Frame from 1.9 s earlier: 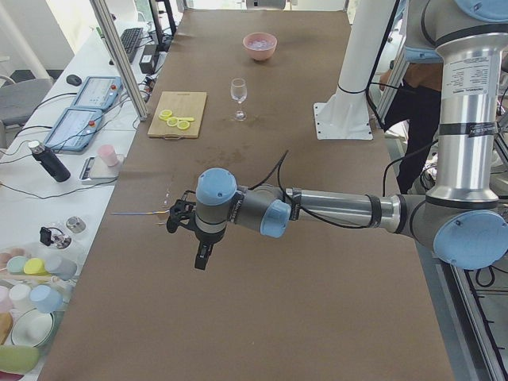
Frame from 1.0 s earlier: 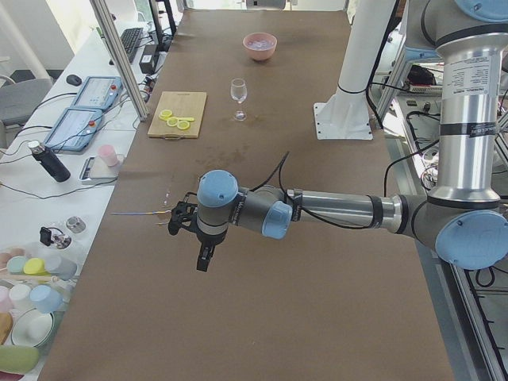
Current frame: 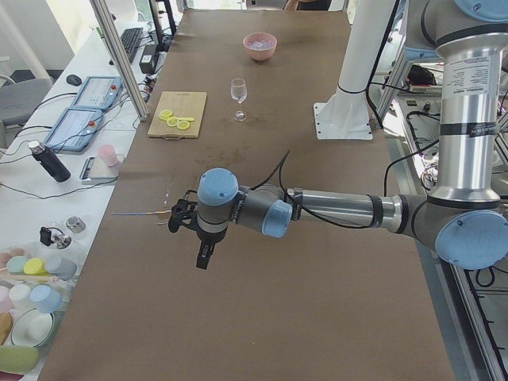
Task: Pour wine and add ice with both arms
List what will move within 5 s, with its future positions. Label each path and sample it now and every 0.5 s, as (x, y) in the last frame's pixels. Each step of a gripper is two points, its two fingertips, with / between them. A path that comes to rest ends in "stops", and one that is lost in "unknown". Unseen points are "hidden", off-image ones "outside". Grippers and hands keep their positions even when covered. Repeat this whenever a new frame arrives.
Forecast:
robot's left gripper: (204, 264)/(213, 237) (203, 261)/(213, 234) (202, 256)/(212, 230) (206, 234)/(214, 209) (217, 197)/(223, 174) (224, 186)/(228, 164) (224, 186)/(225, 165) (224, 187)/(225, 169) (223, 185)/(224, 169) (221, 190)/(222, 173) (218, 192)/(219, 175)

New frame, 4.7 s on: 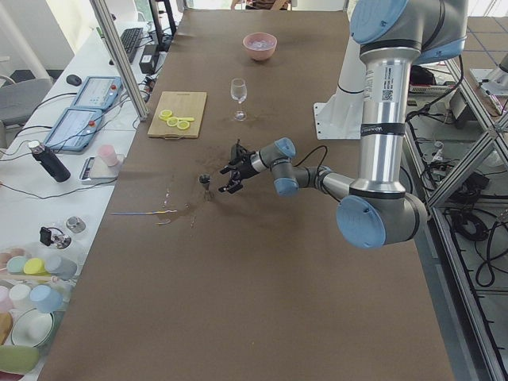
steel jigger: (206, 187) (206, 187) (206, 187) (206, 187) (206, 187) (206, 187) (206, 187) (205, 186) (203, 182) (200, 169) (203, 152)
robot's left gripper: (219, 190)/(221, 174) (216, 192)/(217, 176) (212, 195)/(213, 179) (208, 196)/(209, 179) (205, 196)/(206, 181) (202, 195)/(203, 183) (202, 196)/(202, 184) (201, 194)/(201, 187) (198, 187)/(198, 183) (192, 169)/(193, 166) (198, 154)/(199, 150)

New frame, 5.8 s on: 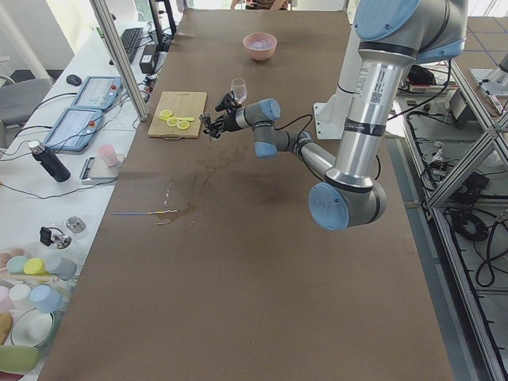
steel jigger: (209, 126) (216, 117) (223, 108) (232, 101) (242, 94) (253, 88) (257, 87) (253, 85) (249, 84) (245, 83) (242, 83)
robot's left gripper: (204, 132)/(206, 129) (210, 125)/(212, 122) (219, 112)/(222, 109) (229, 104)/(232, 102) (241, 95)/(245, 93) (249, 92)/(252, 91) (253, 93)/(257, 92) (250, 92)/(253, 91) (243, 89)/(246, 87) stops

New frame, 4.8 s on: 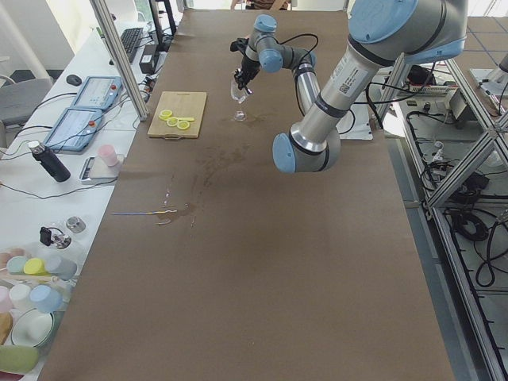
steel jigger: (242, 83) (243, 83) (244, 83) (246, 82) (248, 81) (246, 79) (243, 77) (240, 80) (237, 83) (233, 85) (227, 94)
robot's left gripper: (240, 89)/(243, 88) (240, 90)/(243, 89) (241, 89)/(244, 88) (242, 89)/(246, 88) (244, 86)/(247, 86) (244, 82)/(248, 81) (239, 82)/(242, 82) (236, 85)/(240, 85) (237, 86)/(241, 85) (234, 92)/(238, 91) (223, 97)/(226, 96)

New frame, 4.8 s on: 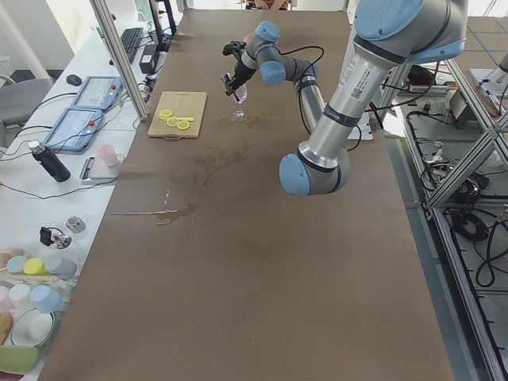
steel jigger: (231, 87) (220, 106) (209, 126) (201, 145) (200, 159) (202, 166) (205, 173) (210, 169) (217, 164) stops
robot's left gripper: (228, 95)/(231, 94) (214, 106)/(217, 104) (202, 128)/(205, 125) (199, 153)/(200, 149) (193, 168)/(194, 164) (193, 177)/(193, 173) (199, 179)/(200, 175) (210, 172)/(210, 168) (212, 168)/(213, 165) (215, 167)/(215, 163) (216, 167)/(216, 163)

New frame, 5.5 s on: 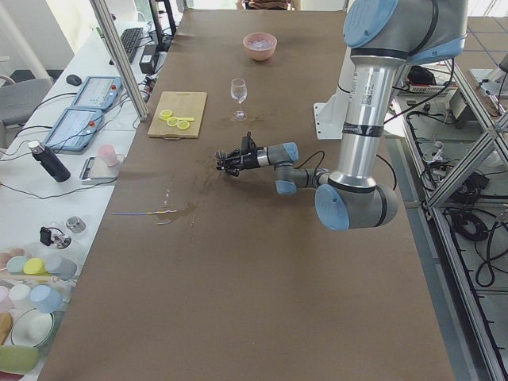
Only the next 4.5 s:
robot's left gripper: (217, 168)/(218, 164) (217, 167)/(218, 163) (217, 169)/(218, 163) (218, 170)/(219, 162) (220, 171)/(224, 156) (221, 167)/(226, 152) (226, 158)/(232, 142) (218, 161)/(225, 145) (210, 173)/(217, 155) (208, 173)/(215, 155)
robot's right gripper: (247, 6)/(249, 1) (247, 6)/(248, 1) (247, 6)/(248, 1) (247, 6)/(248, 1) (247, 6)/(248, 1) (247, 6)/(248, 1) (246, 5)/(247, 0) (242, 4)/outside (251, 18)/(252, 13) (260, 26)/(261, 21)

